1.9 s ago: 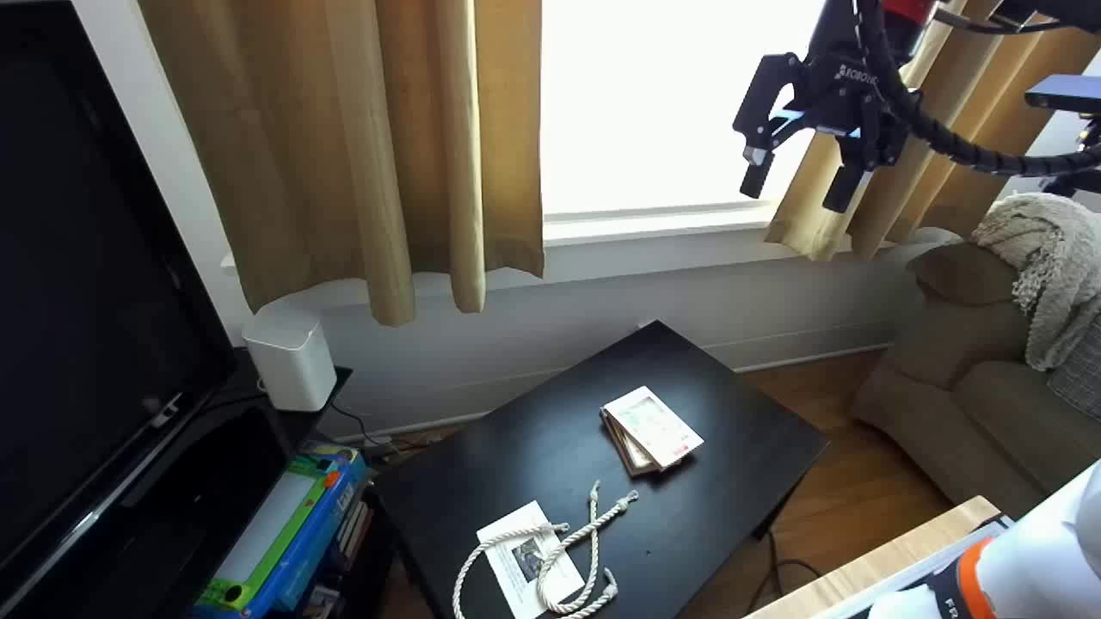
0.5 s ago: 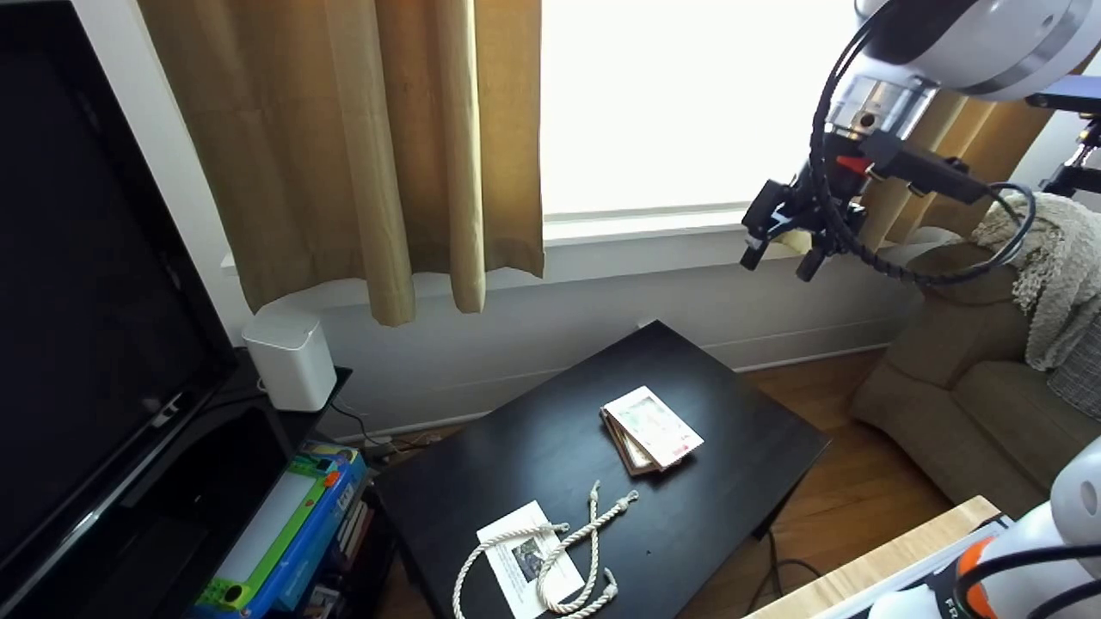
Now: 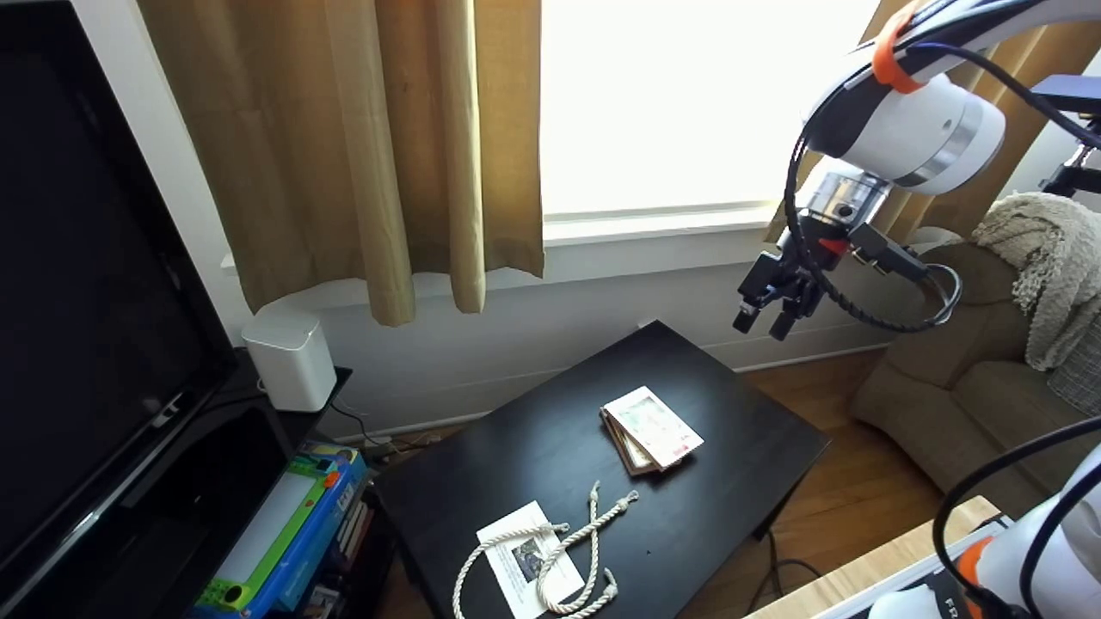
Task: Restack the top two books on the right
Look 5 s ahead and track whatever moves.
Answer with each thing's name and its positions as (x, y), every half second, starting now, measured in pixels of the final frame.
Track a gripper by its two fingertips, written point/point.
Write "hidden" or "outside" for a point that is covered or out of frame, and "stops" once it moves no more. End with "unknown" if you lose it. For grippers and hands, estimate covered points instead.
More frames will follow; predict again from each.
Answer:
gripper: (776, 337)/(743, 332) (774, 338)/(742, 332) (779, 342)/(747, 336) (780, 371)/(750, 366) (742, 383)/(722, 384) (724, 393)/(708, 394) (722, 391)/(708, 392) (719, 405)/(709, 400) (708, 429)/(698, 424) (708, 432)/(695, 427) (701, 436)/(686, 430)

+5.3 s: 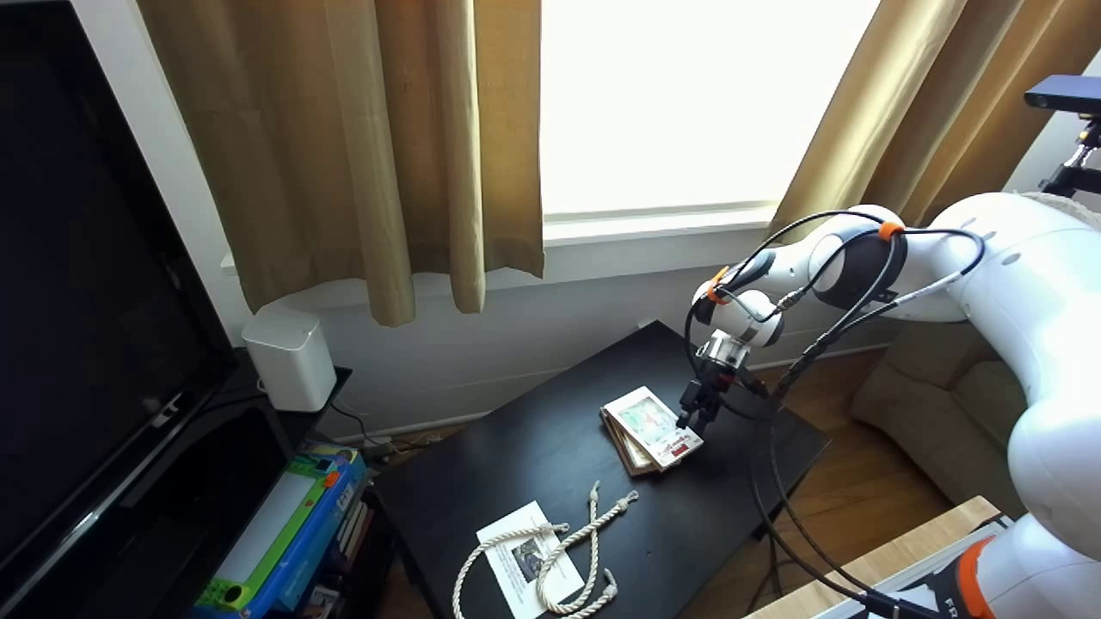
gripper: (699, 436)/(684, 430) (697, 441)/(683, 434) (695, 449)/(685, 442) (697, 453)/(692, 450) (696, 442)/(678, 433) (680, 423)/(652, 416) (665, 415)/(639, 415) (653, 414)/(644, 415) (652, 410)/(651, 411) (670, 408)/(668, 409) (690, 408)/(689, 409)

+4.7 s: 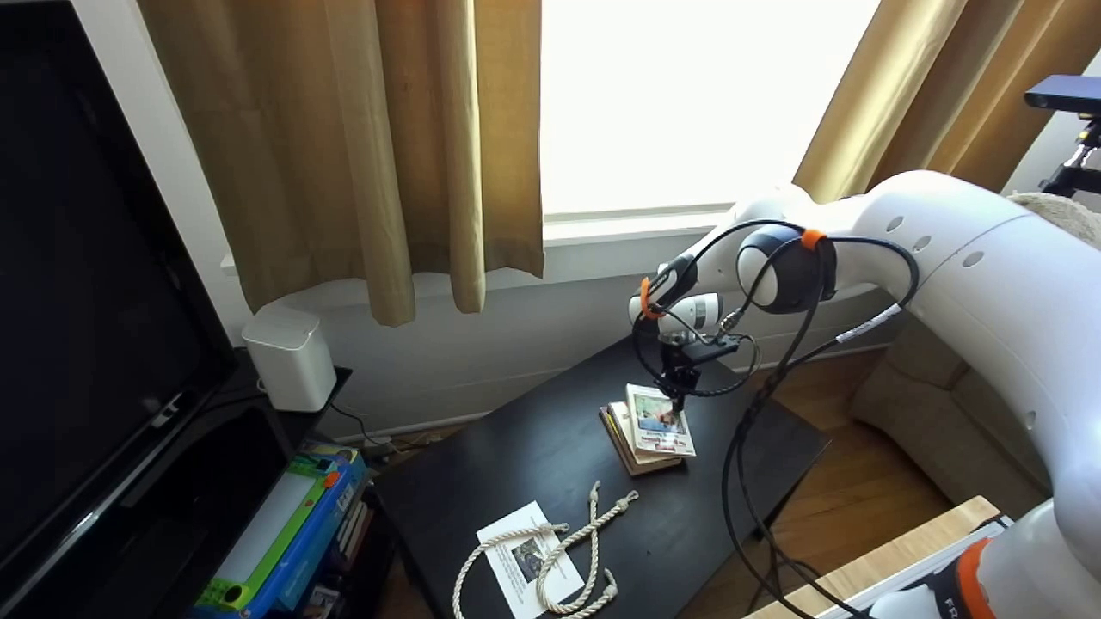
white illustrated paperback book: (659, 421) (659, 421) (659, 421) (659, 421) (668, 424) (671, 425) (671, 425) (672, 425) (673, 425) (679, 425) (686, 425)
gripper: (681, 409)/(680, 409) (686, 403)/(685, 404) (665, 405)/(664, 405) (648, 416)/(647, 417) (664, 423)/(663, 424) (688, 427)/(687, 428) (679, 423)/(678, 423) (665, 412)/(664, 413) (649, 414)/(648, 415) (652, 418)/(651, 419) (663, 419)/(662, 419)

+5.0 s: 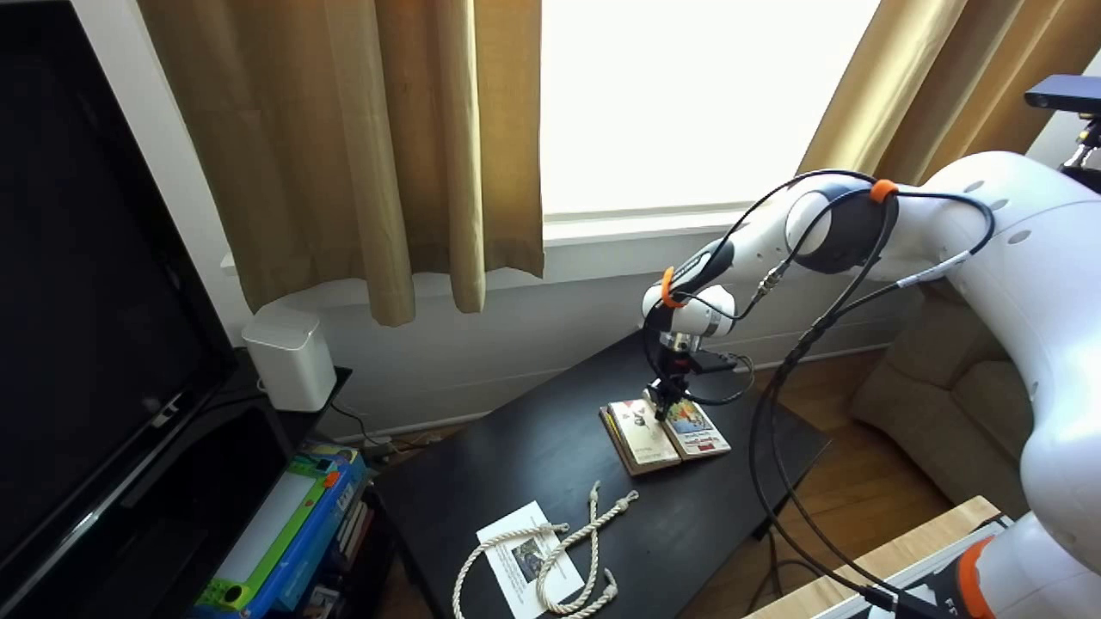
gripper: (663, 419)/(662, 419) (674, 420)/(672, 420) (676, 417)/(666, 419) (672, 407)/(649, 411) (666, 400)/(645, 406) (660, 396)/(644, 407) (652, 394)/(641, 408) (652, 396)/(644, 411) (646, 391)/(640, 411) stops

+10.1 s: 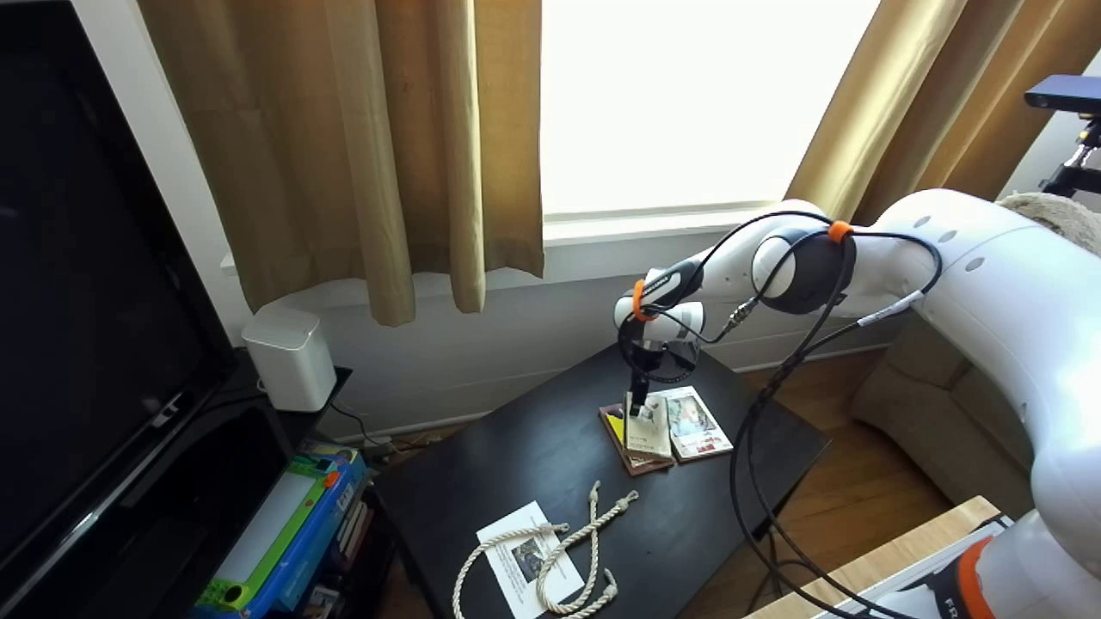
cream paperback book: (647, 426) (647, 425) (648, 423) (650, 421) (659, 417) (669, 413) (685, 409) stops
gripper: (635, 396)/(636, 414) (636, 398)/(636, 407) (637, 397)/(637, 401) (641, 390)/(641, 394) (646, 384)/(647, 388) (653, 384)/(655, 388) (664, 383)/(667, 387) (663, 385)/(667, 389) (661, 388)/(664, 392) (656, 377)/(665, 389) (652, 346)/(661, 368)

